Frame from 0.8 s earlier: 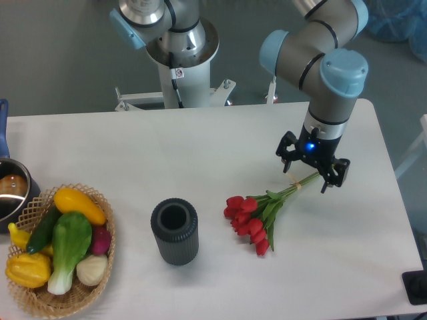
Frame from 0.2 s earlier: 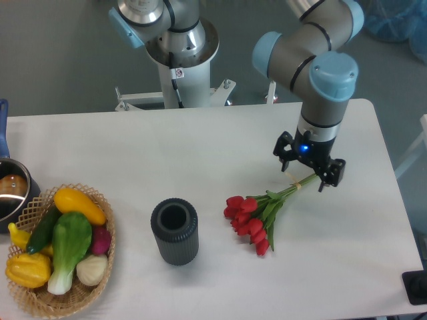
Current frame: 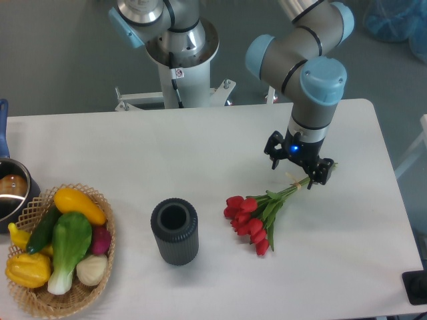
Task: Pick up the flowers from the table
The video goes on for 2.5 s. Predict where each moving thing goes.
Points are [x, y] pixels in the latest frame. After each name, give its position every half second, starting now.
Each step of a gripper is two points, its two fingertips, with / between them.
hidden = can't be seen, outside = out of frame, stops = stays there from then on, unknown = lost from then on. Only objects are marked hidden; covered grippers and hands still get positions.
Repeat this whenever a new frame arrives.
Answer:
bunch of red tulips: [268, 207] [268, 207] [268, 207] [268, 206] [279, 203] [293, 202]
gripper: [310, 185]/[277, 167] [293, 193]/[264, 173] [280, 210]/[252, 190] [263, 205]/[262, 205] [279, 203]/[279, 203] [304, 201]/[304, 201]

